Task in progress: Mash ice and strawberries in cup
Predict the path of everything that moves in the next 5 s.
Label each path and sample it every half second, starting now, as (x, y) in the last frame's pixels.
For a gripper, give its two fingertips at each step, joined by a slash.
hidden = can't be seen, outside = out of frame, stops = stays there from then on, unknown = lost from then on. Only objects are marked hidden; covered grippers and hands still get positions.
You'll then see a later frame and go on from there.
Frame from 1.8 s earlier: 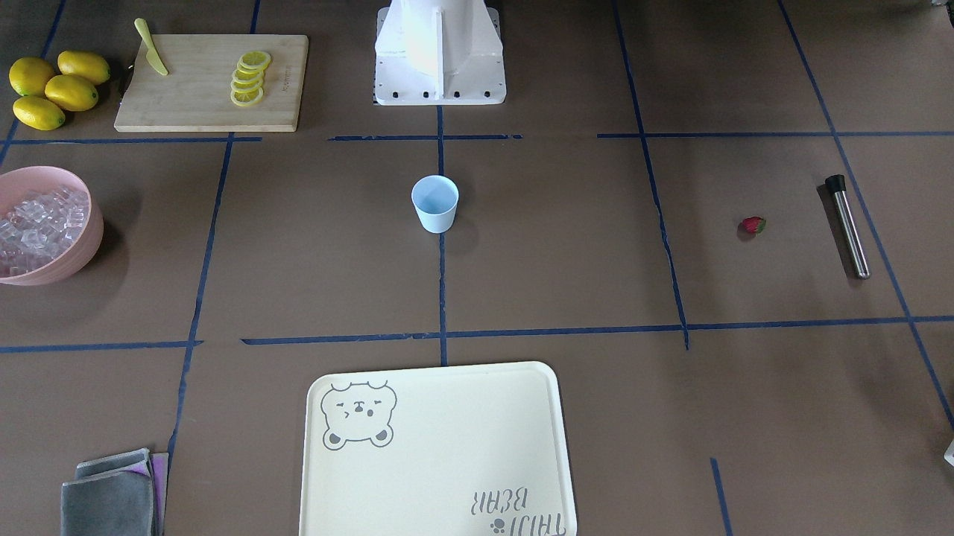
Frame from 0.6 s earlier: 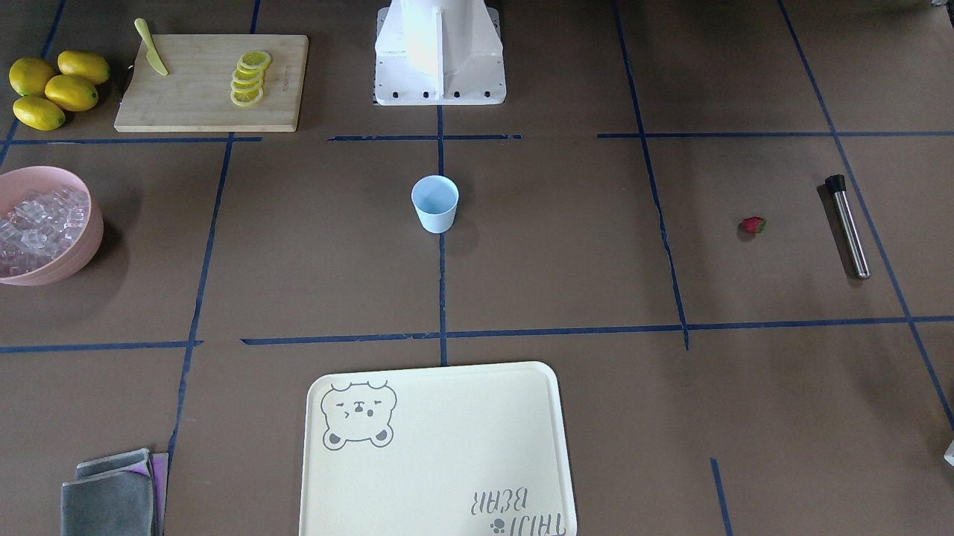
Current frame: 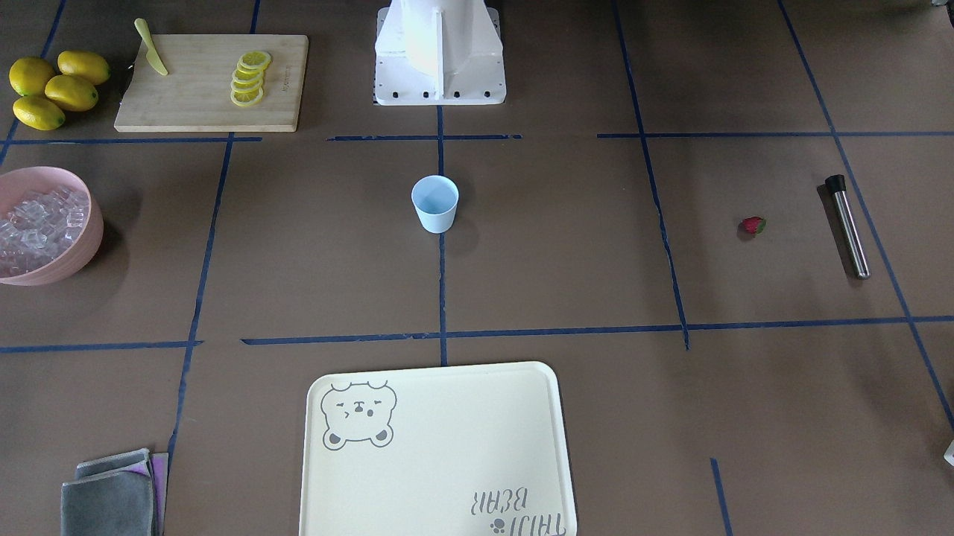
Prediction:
clear ice cube: (28, 238) (28, 238) (28, 238) (28, 238) (28, 238) (28, 238) (25, 232) (26, 223) (140, 224) (262, 216) (397, 193)
robot's right gripper: outside (20, 214)/outside (56, 215)/outside (64, 216)/(9, 246) (58, 220)/(10, 247) (47, 231)/(29, 241) (29, 233)/(15, 241) (44, 222)/(29, 229) (195, 222)/(181, 225) (363, 205)/(349, 205) (445, 181)/(433, 181)

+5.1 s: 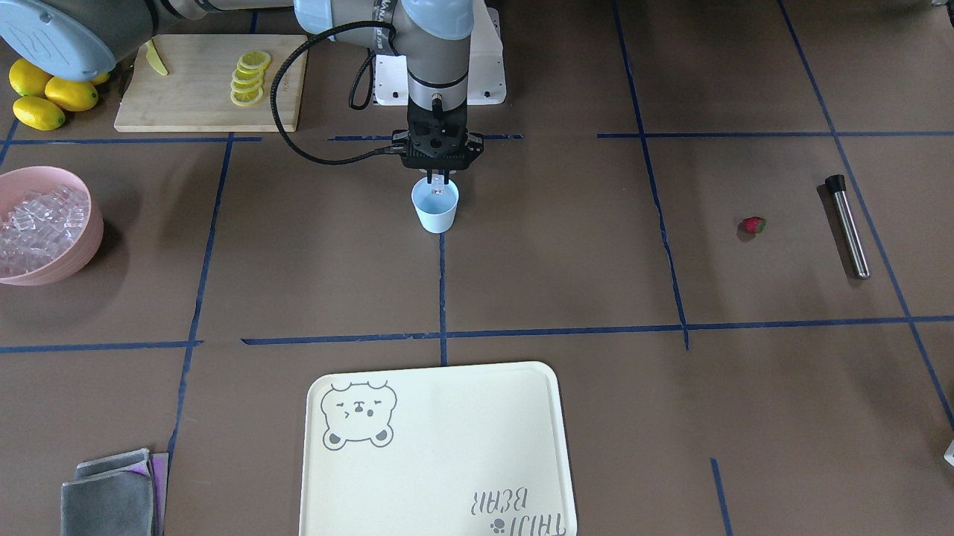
robot's right gripper: (449, 177)/(436, 177) (453, 175)/(430, 174) (465, 175)/(411, 174) (377, 193)/(317, 199) (212, 211)/(144, 223) (61, 213)/outside (27, 215)/outside (69, 217)/(34, 205) (67, 206)/(33, 196) (71, 207)/(35, 199) (62, 208)/(25, 201)

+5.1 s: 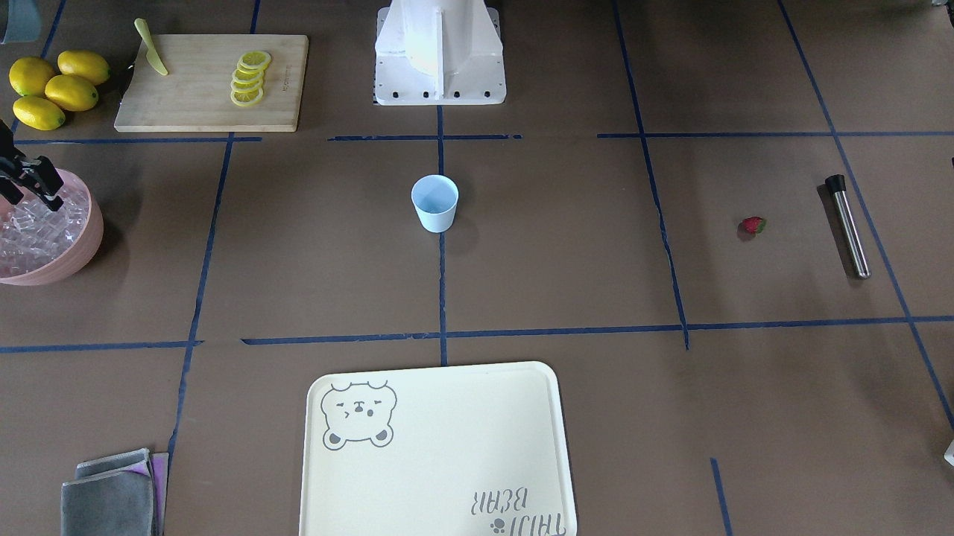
clear ice cube: (31, 211) (31, 211) (31, 211) (28, 210) (20, 206) (87, 214) (201, 211) (340, 195) (401, 186) (438, 180) hidden
robot's right gripper: (60, 209)/(23, 202) (55, 210)/(22, 205) (56, 211)/(25, 206) (41, 212)/(23, 210) (29, 204)/(10, 202) (91, 210)/(71, 211) (252, 212)/(232, 214) (389, 189)/(369, 190) (448, 178)/(430, 178) (449, 182)/(428, 182) (463, 180)/(408, 179)

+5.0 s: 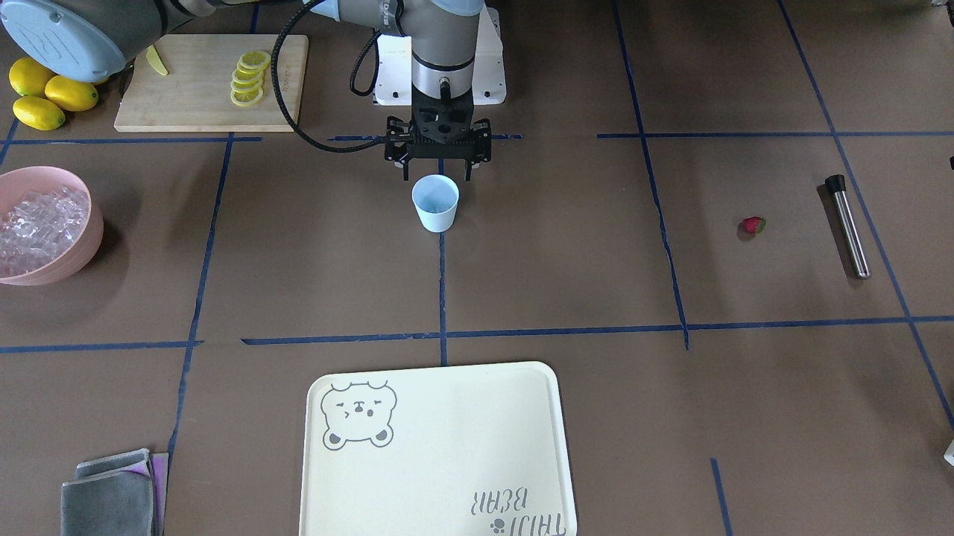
robot's right gripper: (463, 180)/(408, 180) (378, 208)/(314, 212) (199, 226)/(124, 241) (32, 206)/outside (6, 206)/outside (36, 213)/outside (44, 220)/outside (49, 222)/(3, 221) (47, 225)/(8, 224) (45, 225)/(12, 225) (39, 223)/(24, 224)

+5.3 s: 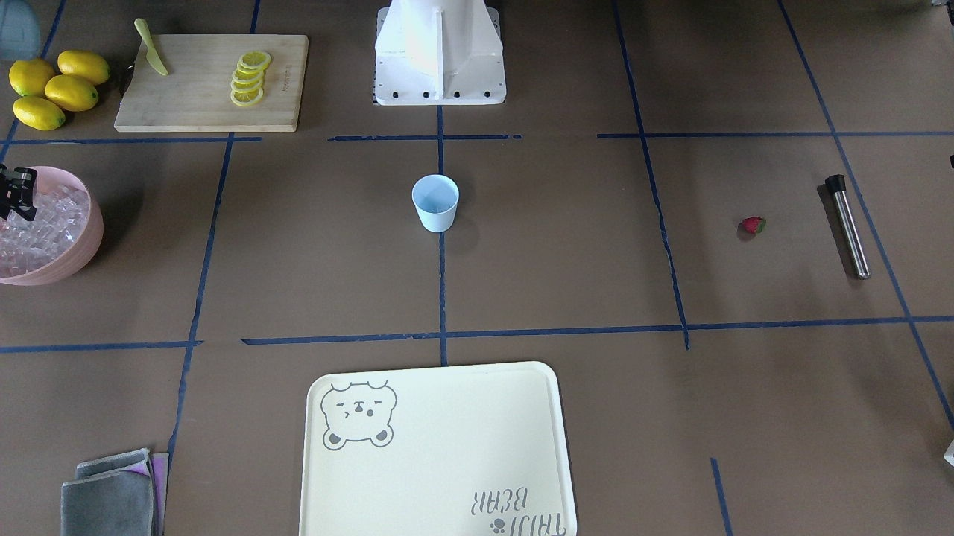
clear ice cube: (16, 220) (136, 223) (257, 215) (360, 193) (393, 188) (426, 183) (438, 205) stops
robot's left gripper: outside outside outside outside outside outside outside outside/(953, 162) outside/(941, 164) outside/(940, 173) outside/(943, 188)
robot's right gripper: (35, 217)/(19, 217) (113, 225)/(97, 227) (266, 214)/(251, 218) (387, 188)/(374, 190) (441, 179)/(428, 181) (441, 179)/(428, 180) (455, 177)/(415, 179) (411, 219)/(350, 220) (217, 275)/(142, 286) outside outside

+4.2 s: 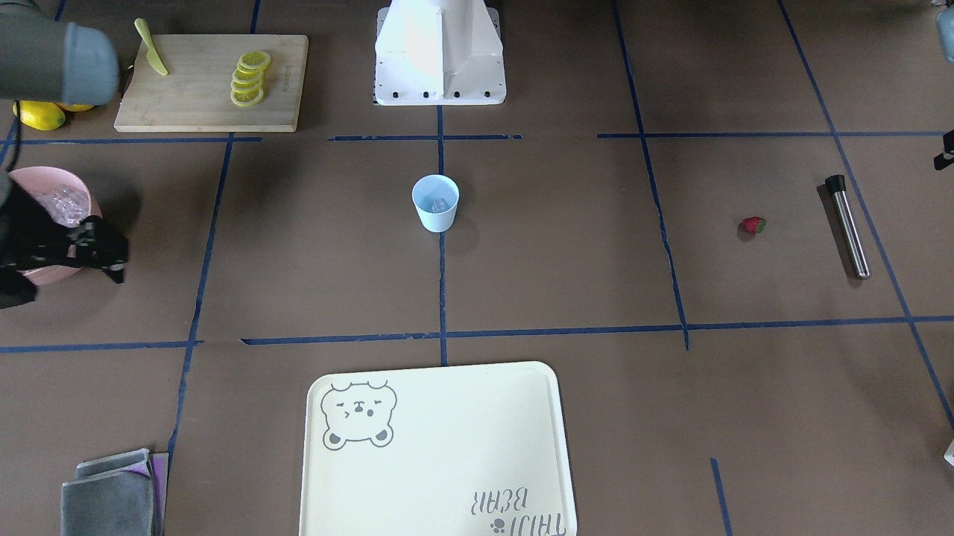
red strawberry: (753, 225) (753, 225) (753, 225) (753, 225) (753, 225) (753, 225) (753, 225) (753, 225) (752, 225) (746, 222) (717, 219)
robot's left gripper: outside/(938, 166) outside/(941, 178) outside/(943, 191) outside/(925, 194) (884, 215)/(828, 201) (817, 213)/(767, 203) (800, 208)/(753, 198) (790, 225)/(743, 217) (766, 230)/(735, 225) (755, 226)/(739, 224) (728, 222)/(711, 219)
robot's right gripper: (124, 279)/(44, 295) outside outside outside stops

